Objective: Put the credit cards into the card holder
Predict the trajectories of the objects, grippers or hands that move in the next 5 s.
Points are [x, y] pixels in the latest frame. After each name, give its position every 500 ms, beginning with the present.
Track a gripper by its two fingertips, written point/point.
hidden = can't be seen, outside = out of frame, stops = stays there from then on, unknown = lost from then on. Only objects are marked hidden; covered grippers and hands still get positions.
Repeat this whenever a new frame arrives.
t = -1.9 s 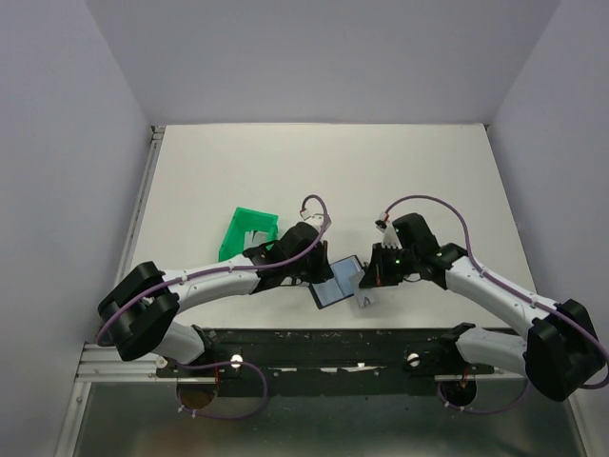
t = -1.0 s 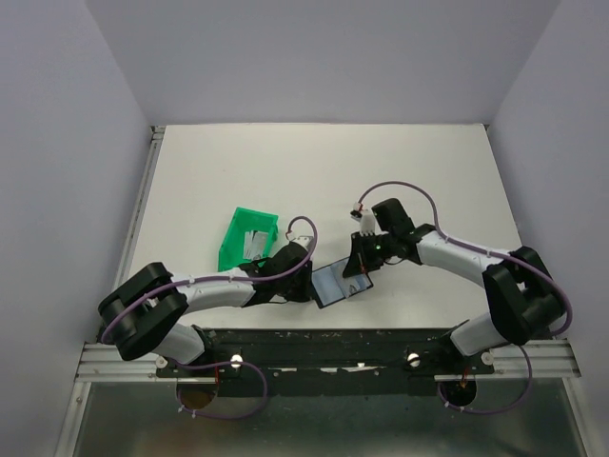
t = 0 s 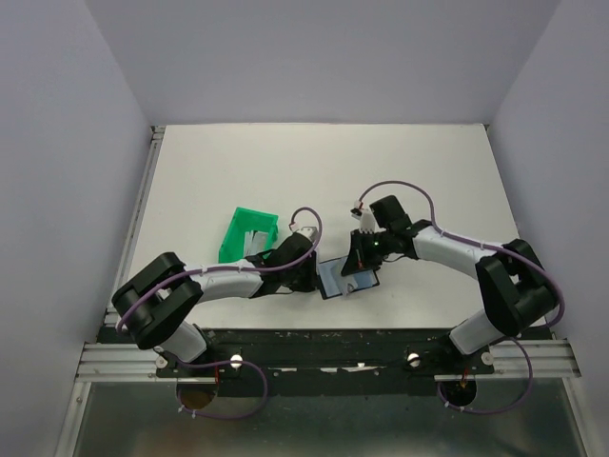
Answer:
grey credit card with small print: [344, 281] [347, 278] [350, 276] [351, 274] [351, 272] [352, 270] [348, 270] [344, 272] [341, 274] [344, 274] [348, 273]

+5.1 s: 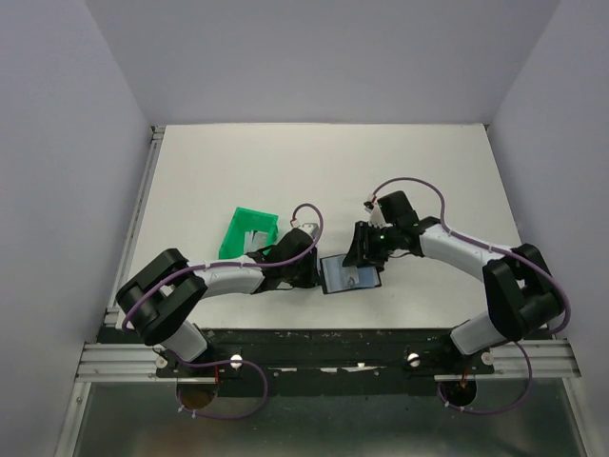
grey credit card with small print: [349, 273] [346, 275] [338, 276] stops
grey credit card with black stripe: [256, 244] [256, 244] [256, 244] [256, 244] [256, 244] [256, 244] [291, 253] [309, 258] stops
robot's left gripper: [322, 282]/[322, 282] [322, 282]/[322, 282] [322, 282]/[322, 282] [322, 282]/[322, 282] [322, 282]/[322, 282] [322, 282]/[322, 282] [312, 273]/[312, 273] [315, 231]/[318, 231] [309, 238]/[311, 238] [306, 241]/[308, 241] [296, 243]/[296, 243]
robot's right gripper: [343, 264]/[353, 266] [349, 271]/[352, 271] [341, 275]/[344, 275] [342, 269]/[350, 270] [342, 273]/[347, 273] [334, 272]/[337, 272] [339, 264]/[345, 264] [348, 268]/[355, 269] [350, 270]/[357, 271] [346, 268]/[355, 268] [323, 250]/[331, 250]

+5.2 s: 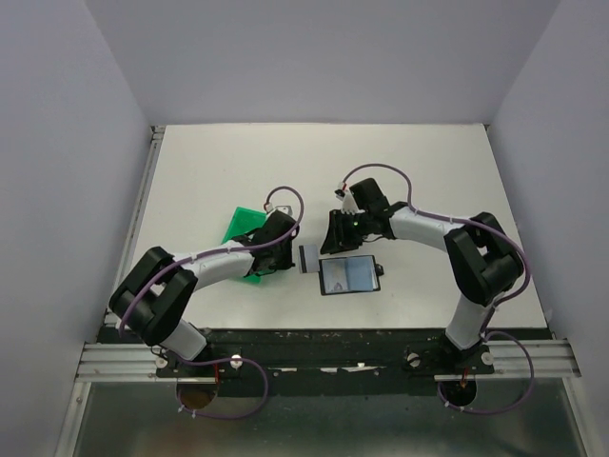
grey credit card with black stripe: [309, 258] [311, 258] [312, 258] [314, 259] [314, 257] [312, 253] [334, 248] [365, 270] [376, 277] [374, 276] [368, 276]
robot's left gripper: [291, 262]/[291, 262] [302, 259]/[302, 259] [305, 260]/[305, 260] [307, 259]/[307, 259] [307, 259]/[307, 259] [306, 259]/[306, 259] [298, 261]/[298, 261] [313, 272]/[313, 272] [317, 272]/[317, 272] stops
robot's right gripper: [321, 252]/[329, 252] [317, 251]/[324, 251] [318, 254]/[324, 255] [313, 254]/[317, 255] [312, 255]/[314, 256] [312, 254]/[312, 254] [331, 236]/[331, 236] [367, 270]/[367, 270] [377, 274]/[377, 274] [374, 273]/[374, 273] [367, 272]/[367, 272]

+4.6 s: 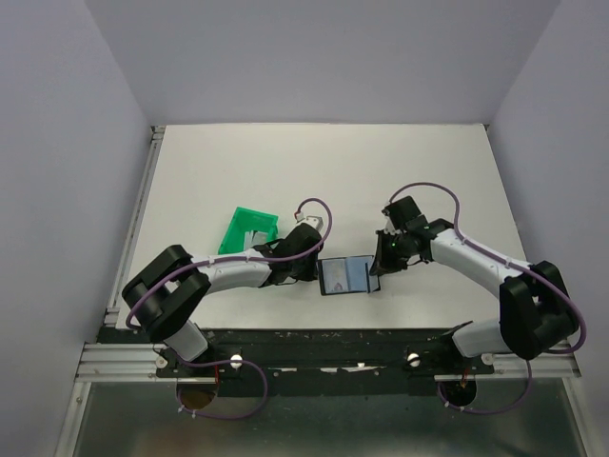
grey credit card with black stripe: [373, 276] [370, 276] [379, 275] [378, 276] [375, 277] [370, 276] [362, 276] [354, 276] [345, 270] [337, 258] [343, 262]
robot's right gripper: [372, 272]/[372, 272] [367, 272]/[367, 272] [379, 273]/[379, 273] [378, 273]/[378, 273] [375, 273]/[375, 273] [367, 273]/[367, 273] [359, 271]/[359, 271] [352, 272]/[352, 272] [344, 268]/[344, 268] [336, 254]/[336, 254] [343, 258]/[343, 258]

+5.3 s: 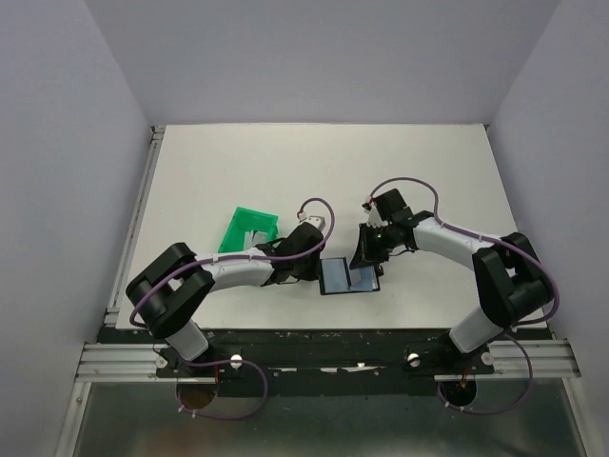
robot's right gripper: [351, 266]/[351, 266] [352, 269]/[352, 269] [349, 268]/[349, 268] [348, 270]/[348, 270] [347, 273]/[347, 273] [346, 271]/[346, 271] [344, 268]/[344, 268] [344, 266]/[344, 266] [346, 267]/[346, 267] [347, 266]/[347, 266] [339, 267]/[339, 267]

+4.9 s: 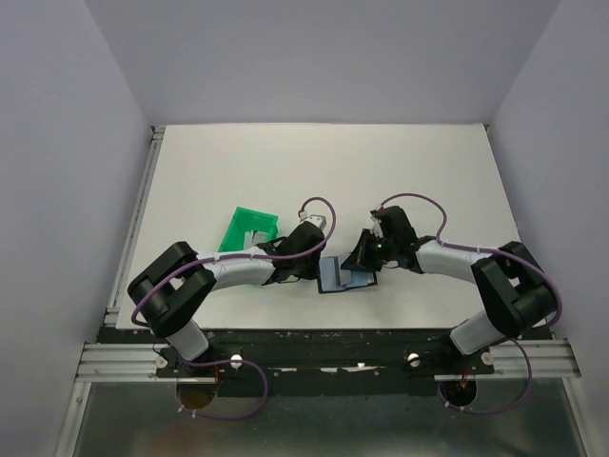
black card holder with blue sleeves: [346, 273] [345, 273] [350, 278] [354, 280] stops
robot's right gripper: [342, 267]/[342, 267] [333, 269]/[335, 270] [340, 273]/[348, 275] [347, 276]/[357, 278] [354, 275]/[365, 277] [353, 276]/[361, 277] [345, 277]/[352, 278] [340, 277]/[348, 279] [362, 262]/[374, 263] [379, 277]/[392, 278] [389, 278]/[398, 278]

